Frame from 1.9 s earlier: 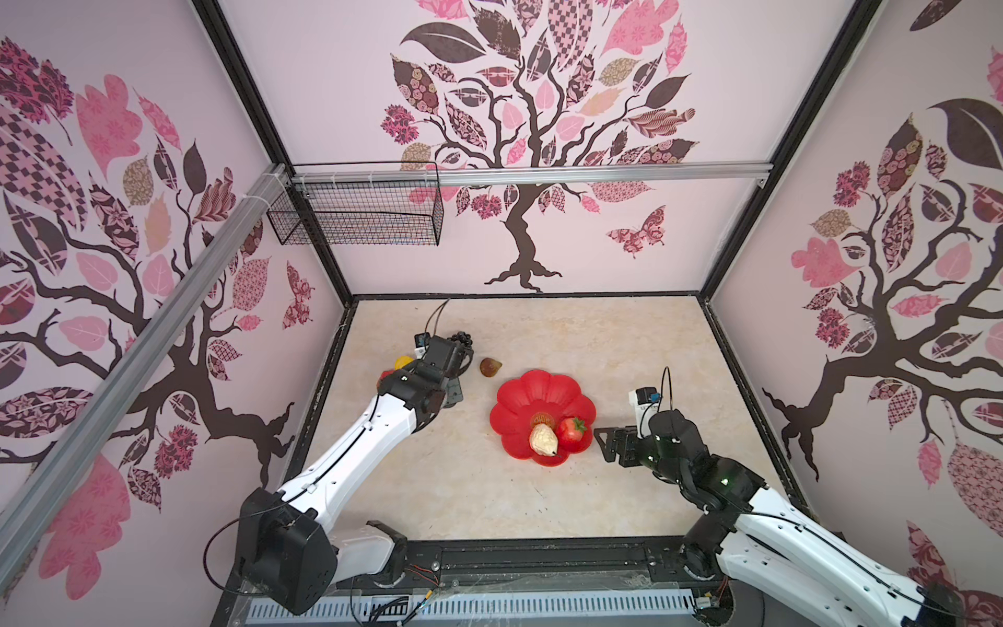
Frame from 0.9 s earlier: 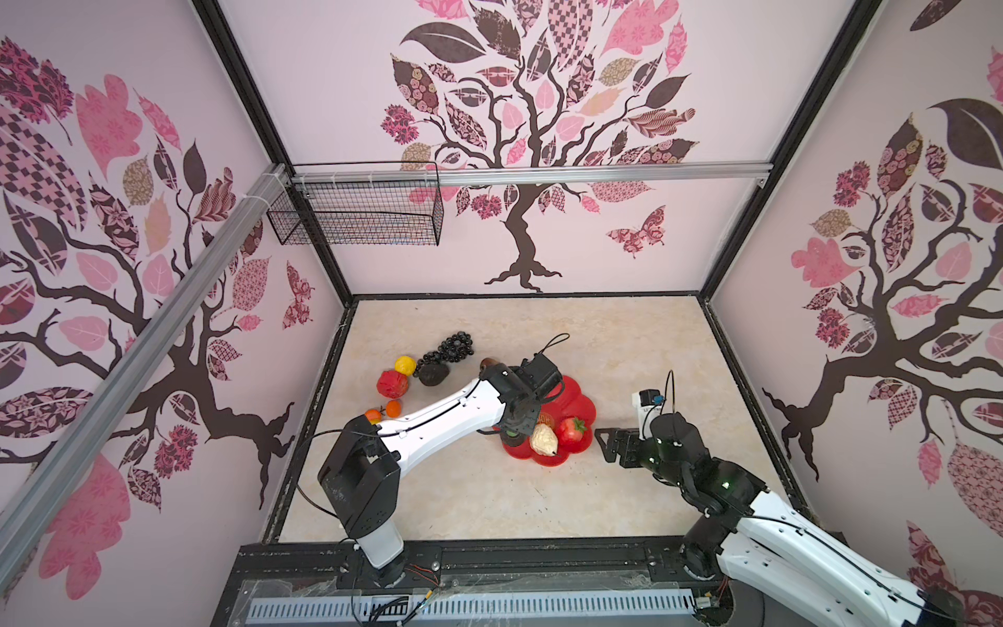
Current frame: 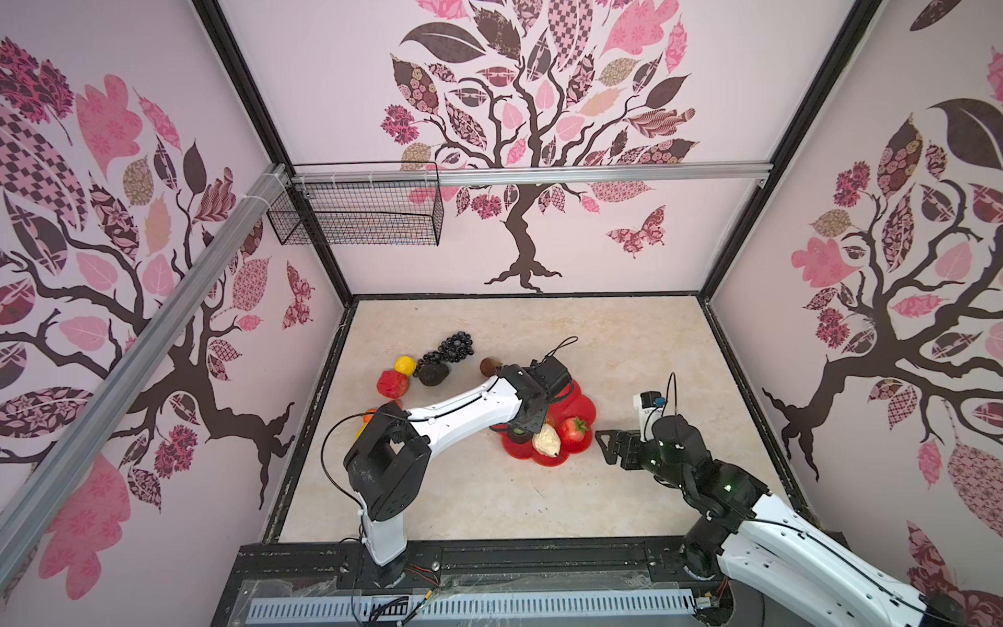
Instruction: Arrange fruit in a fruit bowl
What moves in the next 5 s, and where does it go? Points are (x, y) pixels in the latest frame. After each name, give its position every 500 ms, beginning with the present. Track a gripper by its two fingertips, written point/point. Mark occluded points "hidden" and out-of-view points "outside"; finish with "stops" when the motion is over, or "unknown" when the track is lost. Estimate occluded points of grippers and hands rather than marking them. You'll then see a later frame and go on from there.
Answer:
small green-topped fruit: (520, 431) hidden hidden hidden hidden hidden hidden (564, 409) stops
robot's left gripper: (516, 415)/(521, 417) (515, 414)/(523, 417) (512, 390)/(535, 396) (509, 397)/(536, 402) (511, 400)/(535, 406) (515, 399)/(536, 404) (521, 386)/(542, 392) (546, 403)/(562, 419) (557, 409)/(571, 428) (559, 410)/(572, 429) (543, 404)/(569, 433)
robot's right gripper: (596, 434)/(626, 434) (595, 434)/(626, 434) (595, 435)/(626, 434) (595, 435)/(626, 434) (595, 435)/(627, 435) (595, 436)/(627, 435) (586, 418)/(619, 418) (570, 409)/(587, 407) (576, 408)/(587, 406) (577, 408)/(581, 407) (579, 400)/(583, 399)

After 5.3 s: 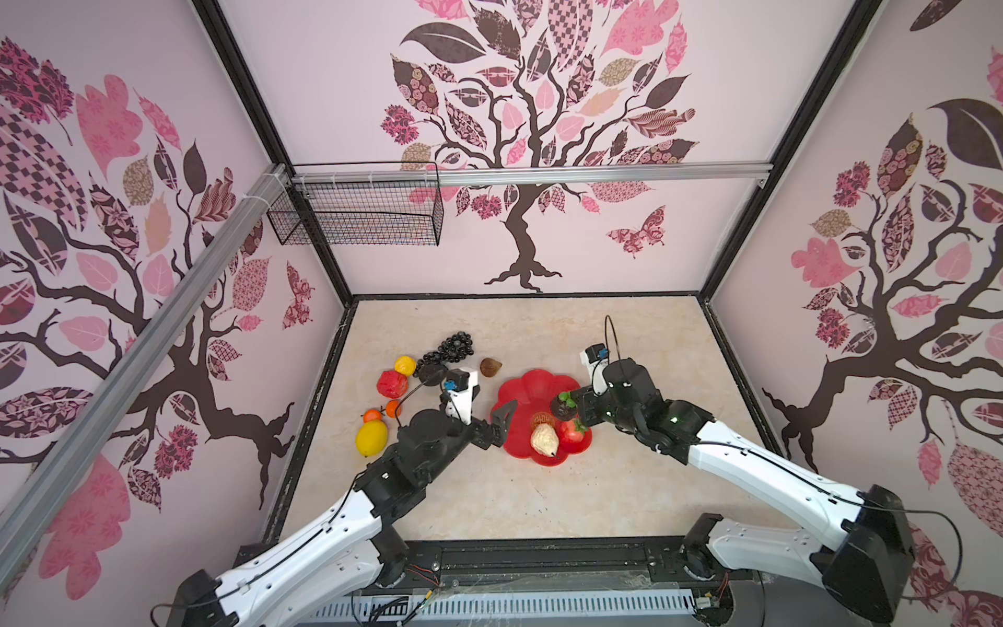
robot's left gripper: (482, 388)/(516, 403) (443, 408)/(481, 412) (441, 410)/(479, 415) (442, 410)/(480, 415) (442, 410)/(480, 414) (443, 410)/(482, 415) (444, 410)/(482, 415) (444, 413)/(482, 417) (446, 379)/(482, 375) (414, 382)/(446, 371) (413, 375)/(446, 364)
robot's right gripper: (571, 394)/(575, 393) (559, 392)/(562, 390) (555, 398)/(559, 397) (554, 400)/(558, 398) (552, 402)/(559, 399) (550, 403)/(560, 399) (547, 403)/(559, 398) (546, 405)/(566, 396) (569, 402)/(595, 392) (584, 425)/(613, 416) (583, 426)/(613, 417)

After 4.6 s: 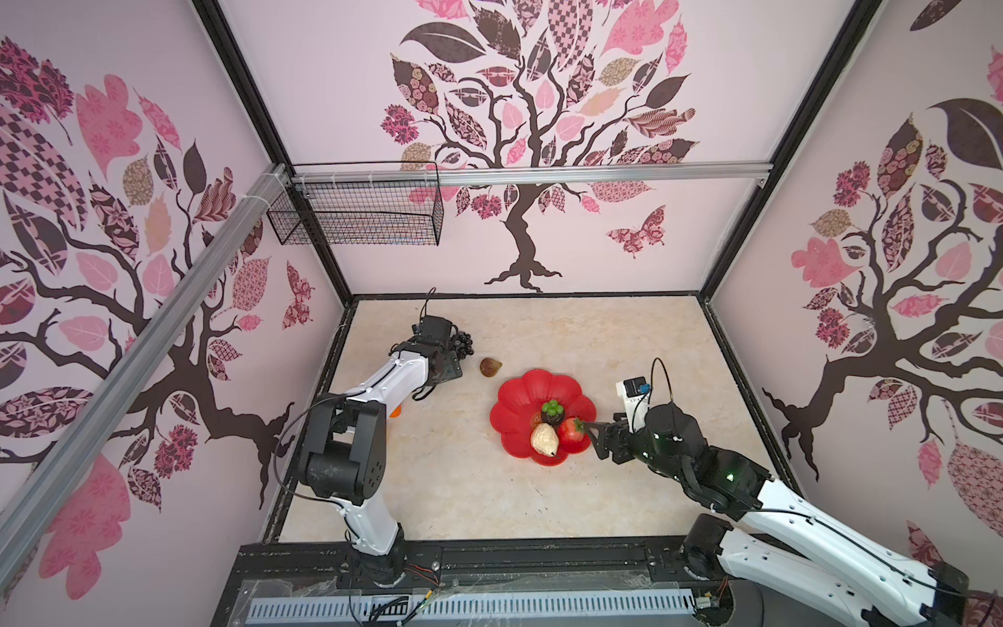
dark avocado: hidden hidden (434, 373) hidden hidden hidden hidden hidden (506, 386) (533, 409) (543, 419)
robot's left gripper: (415, 379)/(448, 368) (412, 376)/(445, 364) (424, 375)/(454, 363) (443, 380)/(471, 371) (441, 385)/(467, 377) (439, 383)/(463, 377) (445, 379)/(463, 374) (450, 378)/(467, 373) (500, 389)/(517, 393) (532, 411)/(545, 425) (544, 419)/(555, 435)
robot's right gripper: (584, 426)/(613, 417) (582, 427)/(613, 417) (581, 427)/(612, 418) (579, 432)/(610, 423) (577, 432)/(609, 423) (577, 433)/(609, 423) (577, 434)/(609, 425) (573, 434)/(604, 426) (570, 410)/(603, 401) (554, 415)/(581, 407) (544, 422)/(568, 418)

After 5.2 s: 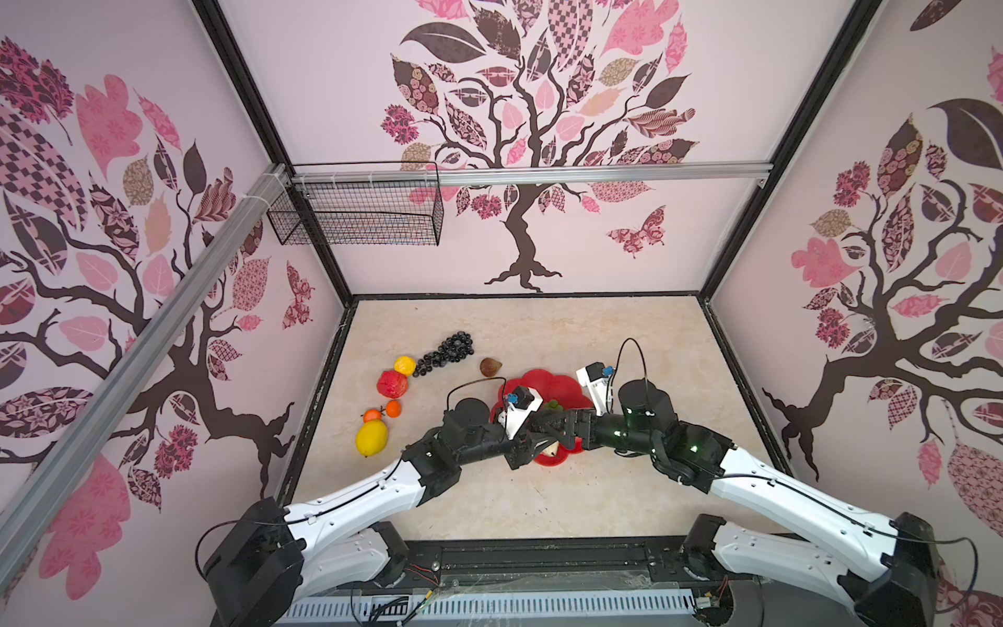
dark avocado: (547, 423) (547, 424) (553, 419) (560, 404) (537, 413) (522, 420) hidden hidden hidden hidden (523, 423)
robot's left gripper: (546, 421)/(557, 437) (546, 422)/(558, 440) (533, 412)/(554, 440) (443, 395)/(482, 403) (426, 400)/(465, 401) (422, 400)/(462, 400) stops
robot's right gripper: (540, 423)/(561, 420) (541, 424)/(555, 423) (549, 416)/(564, 413) (554, 403)/(572, 398) (528, 414)/(545, 407) (511, 420)/(528, 410) (511, 428)/(529, 416) (510, 433)/(530, 418) (507, 436)/(531, 418) (503, 434)/(531, 414) (503, 428)/(535, 406)

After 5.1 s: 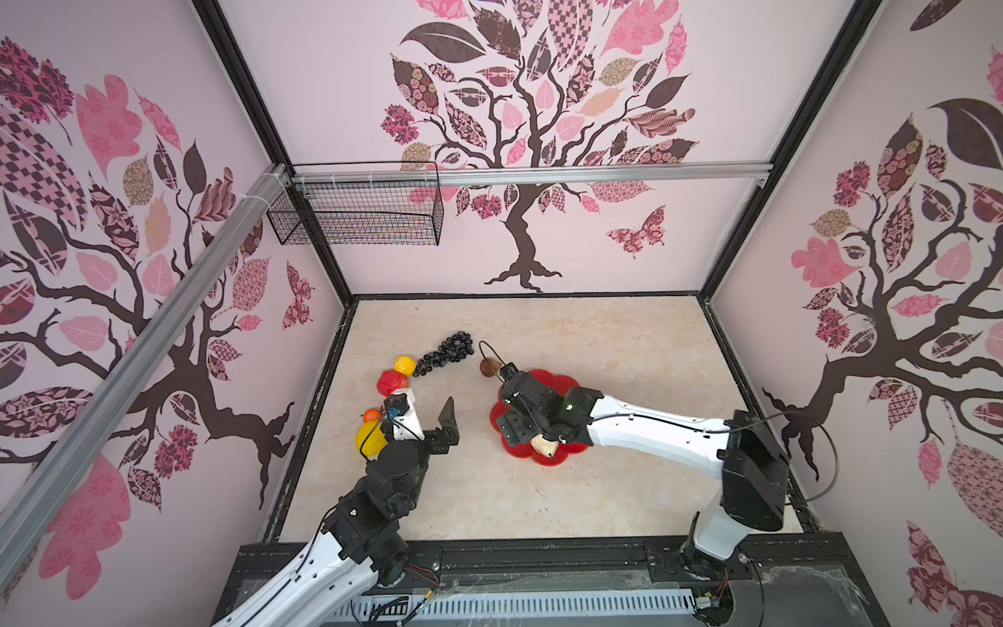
red apple: (392, 384) (392, 384) (392, 384) (392, 384) hidden hidden hidden hidden hidden (525, 401) (542, 427)
robot's left gripper: (414, 403)/(453, 401) (399, 400)/(436, 386) (370, 391)/(397, 371) (376, 392)/(404, 373) (377, 395)/(403, 377) (375, 399)/(401, 381) (379, 390)/(400, 375) (387, 385)/(409, 371) (459, 371)/(485, 368) (518, 399)/(539, 415) (538, 425)/(552, 450)
robot's right gripper: (503, 424)/(536, 402) (546, 414)/(585, 394) (570, 437)/(607, 420) (570, 440)/(607, 423) (570, 441)/(606, 424) (568, 442)/(604, 425) (566, 443)/(603, 426) (567, 443)/(603, 426) (570, 435)/(608, 420) (566, 424)/(604, 410) (553, 423)/(584, 410)

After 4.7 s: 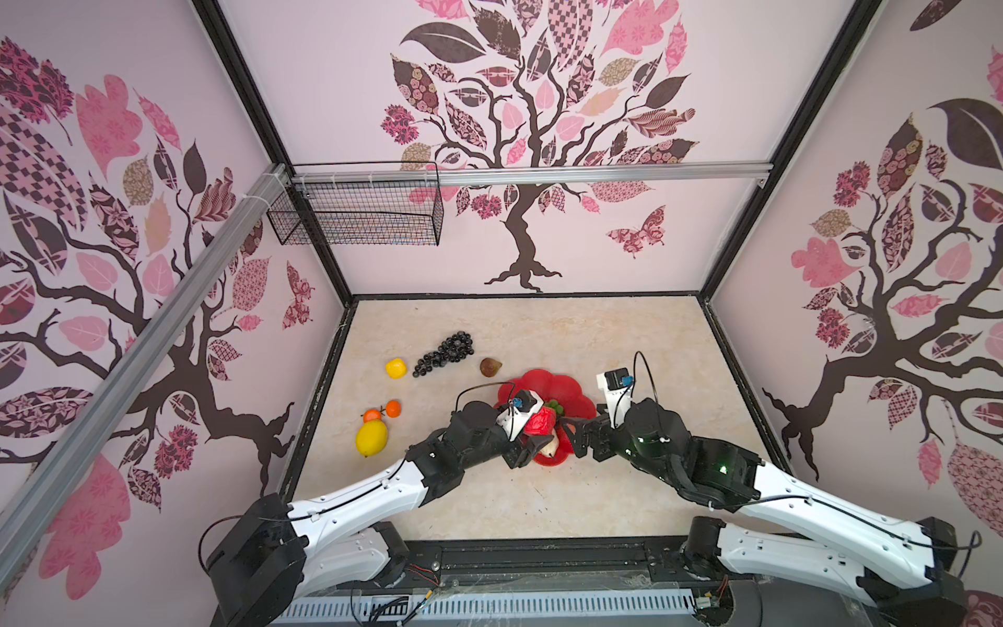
red apple: (539, 422) (544, 432) (548, 440) (552, 444) (552, 444) (552, 443) (550, 432) (547, 411) (537, 394) (530, 395) (527, 399)
robot's left gripper: (534, 415)/(551, 437) (541, 425)/(554, 451) (544, 428)/(557, 456) (547, 431)/(559, 460) (547, 431)/(559, 460) (547, 431)/(558, 460) (542, 429)/(558, 463) (498, 391)/(531, 419) (442, 382)/(486, 390) stops
robot's right gripper: (560, 421)/(596, 408) (550, 422)/(579, 410) (554, 418)/(572, 413) (552, 420)/(563, 417) (553, 424)/(559, 422) (552, 424)/(555, 423) (555, 417)/(557, 416) (556, 391)/(558, 390) (538, 378)/(541, 377) (529, 374)/(532, 372) (527, 379)/(530, 377)

